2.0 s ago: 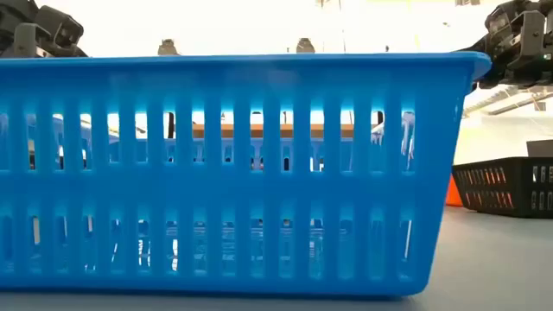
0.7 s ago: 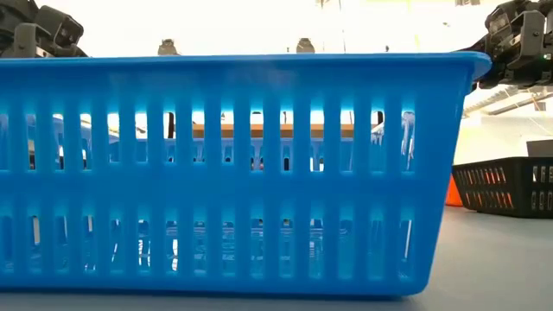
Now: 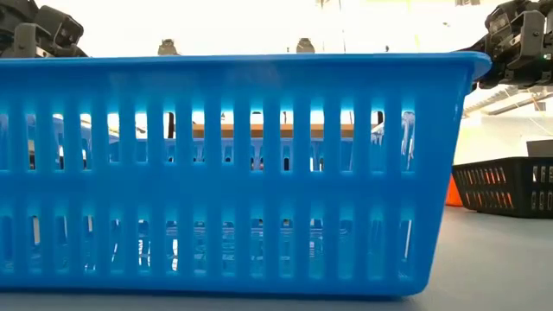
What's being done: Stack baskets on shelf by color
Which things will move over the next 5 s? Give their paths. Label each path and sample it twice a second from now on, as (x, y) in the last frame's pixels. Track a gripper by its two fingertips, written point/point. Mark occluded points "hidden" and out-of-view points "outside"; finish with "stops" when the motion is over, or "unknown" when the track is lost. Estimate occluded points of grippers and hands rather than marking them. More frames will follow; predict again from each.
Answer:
robot's left gripper: (138, 77)/(137, 76) (138, 77)/(137, 76) (138, 77)/(137, 76) (138, 77)/(137, 76) (138, 77)/(137, 76) (138, 58)/(137, 57) (138, 48)/(136, 46) (138, 43)/(137, 40) (146, 59)/(145, 56) (159, 65)/(158, 62) (164, 75)/(163, 73)
robot's right gripper: (426, 66)/(426, 66) (426, 66)/(426, 66) (425, 81)/(425, 81) (421, 57)/(419, 60) (423, 38)/(426, 39) (412, 59)/(416, 61) (404, 75)/(407, 77) (391, 77)/(392, 82) (389, 106)/(389, 109) (388, 90)/(388, 93) (408, 146)/(411, 146)

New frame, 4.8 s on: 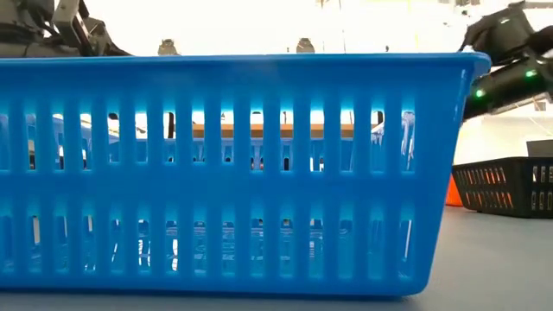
orange plastic basket: (480, 184) (480, 184) (480, 184) (480, 184) (480, 184) (481, 166) (482, 154) hidden (349, 104) (344, 111) (344, 111)
robot's left gripper: (163, 71)/(162, 69) (164, 63)/(163, 61) (164, 68)/(163, 67) (165, 60)/(164, 59) (165, 59)/(164, 57) (165, 65)/(165, 64) (165, 66)/(166, 65) (164, 54)/(164, 53) (166, 79)/(166, 78) stops
robot's right gripper: (397, 138)/(400, 138) (406, 113)/(404, 120) (439, 146)/(431, 152) (437, 139)/(434, 143) (472, 174)/(465, 174) (482, 185)/(481, 185) (443, 109)/(443, 109) (363, 78)/(363, 78) (337, 110)/(337, 110) (336, 107)/(335, 106) (331, 82)/(331, 82)

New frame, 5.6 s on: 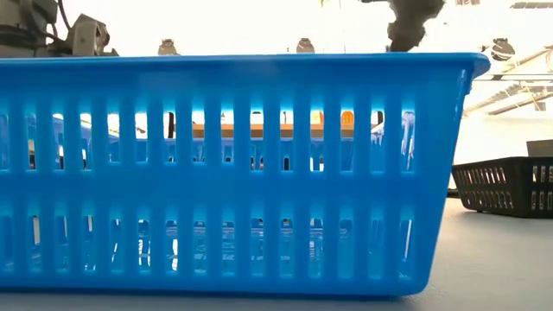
black plastic basket: (517, 187) (517, 187) (515, 187) (519, 181) (444, 125) (368, 68) (306, 31) (296, 68) (287, 105) stops
robot's left gripper: (166, 80)/(166, 78) (164, 67)/(164, 66) (164, 67)/(164, 65) (164, 67)/(164, 65) (163, 61)/(163, 59) (163, 57)/(162, 55) (163, 56)/(162, 54) (163, 60)/(163, 58) stops
robot's right gripper: (391, 73)/(390, 80) (455, 153)/(468, 158) (449, 172)/(464, 181) (480, 174)/(481, 174) (436, 96)/(436, 96) (368, 13)/(368, 13) (300, 38)/(300, 38) (281, 86)/(281, 86) (284, 94)/(284, 94) stops

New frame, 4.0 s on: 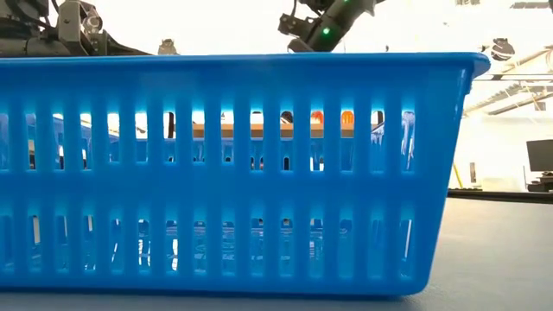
robot's right gripper: (284, 94)/(284, 94) (283, 94)/(285, 94) (283, 95)/(284, 94) (286, 102)/(287, 103) (276, 86)/(278, 87) (282, 108)/(283, 108) (284, 110)/(284, 110) (279, 106)/(280, 107) (287, 95)/(287, 95) stops

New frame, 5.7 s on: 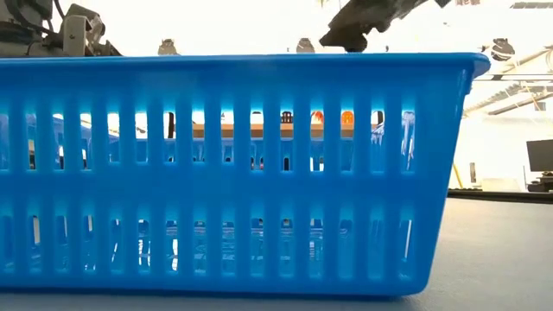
small blue plastic basket: hidden hidden hidden hidden hidden hidden (484, 93) (341, 24) (262, 25) hidden (232, 105)
robot's left gripper: (164, 73)/(164, 71) (162, 47)/(162, 45) outside (241, 35)/(242, 35) (241, 41)/(242, 41) (241, 47)/(242, 47) (239, 66)/(239, 65) (235, 75)/(236, 75) (205, 77)/(206, 77) (182, 82)/(183, 83) (181, 83)/(182, 83)
robot's right gripper: (328, 27)/(321, 42) (421, 61)/(419, 85) (534, 51)/outside outside outside outside (440, 76)/(441, 76) outside (239, 11)/(239, 11) (221, 89)/(221, 89) (223, 93)/(224, 94)

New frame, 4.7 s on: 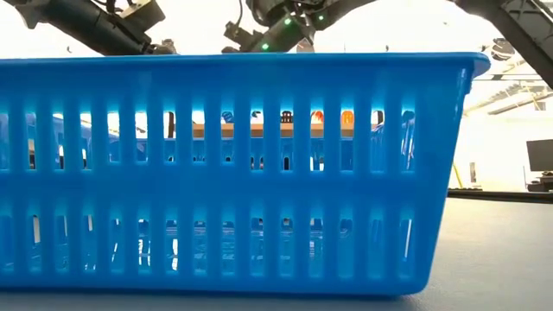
small blue plastic basket: (232, 105) (232, 105) (232, 105) (230, 107) (227, 109) (227, 109) (227, 109) (227, 109) (227, 109) (224, 109) (220, 109)
robot's right gripper: (222, 93)/(222, 93) (223, 95)/(224, 95) (221, 97)/(223, 96) (227, 75)/(229, 74) (231, 80)/(232, 80) (224, 103)/(225, 101) (231, 61)/(234, 56) (234, 67)/(237, 69) (230, 96)/(232, 96) (229, 100)/(231, 102) (212, 82)/(215, 85)

